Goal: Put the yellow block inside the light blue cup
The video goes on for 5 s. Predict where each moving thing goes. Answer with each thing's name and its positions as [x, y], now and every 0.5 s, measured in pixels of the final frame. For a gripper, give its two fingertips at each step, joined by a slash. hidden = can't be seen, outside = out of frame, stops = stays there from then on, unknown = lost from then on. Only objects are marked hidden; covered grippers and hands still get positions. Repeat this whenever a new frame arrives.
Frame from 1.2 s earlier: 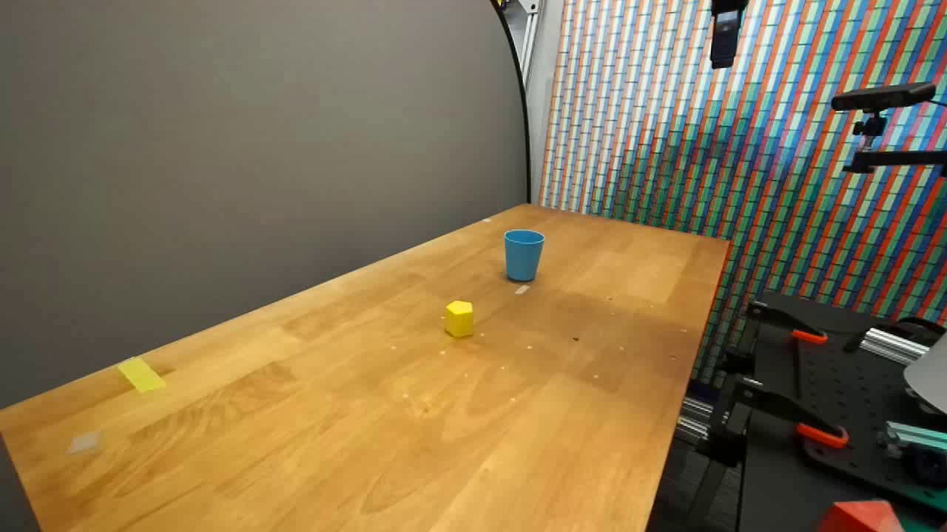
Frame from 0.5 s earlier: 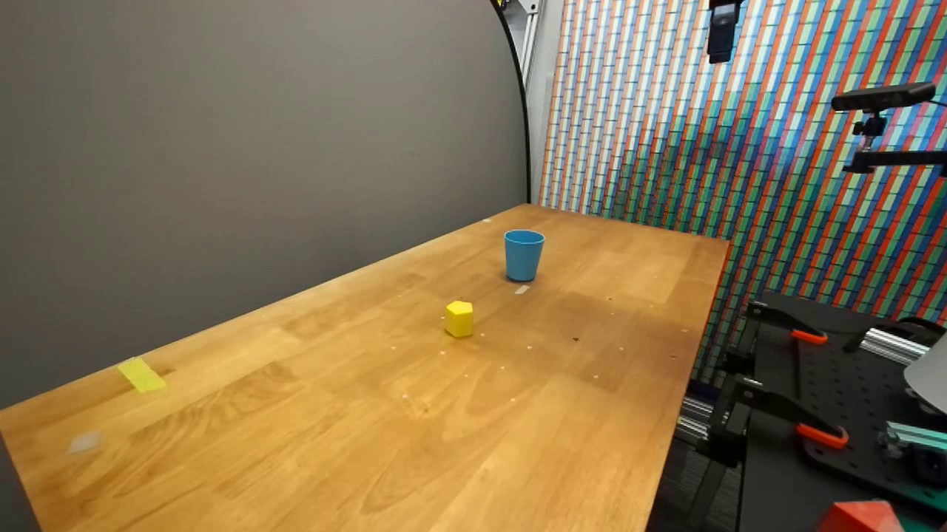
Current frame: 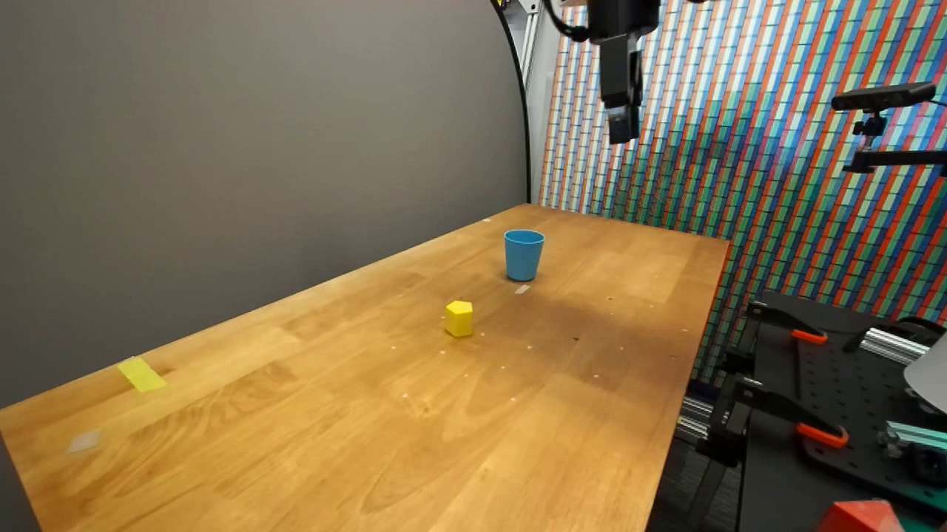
yellow block: [459, 319] [459, 319] [459, 319] [459, 319] [459, 319] [463, 318] [479, 270] [507, 214] [525, 211] hidden hidden
gripper: [628, 140]/[619, 145] [527, 224]/[509, 238] [474, 291]/[444, 312] [465, 293]/[430, 316] [473, 295]/[436, 318] [479, 310]/[453, 328] [491, 272]/[474, 282] [525, 206]/[506, 213] [540, 213]/[522, 220] [540, 217]/[516, 226] [537, 188]/[501, 201]

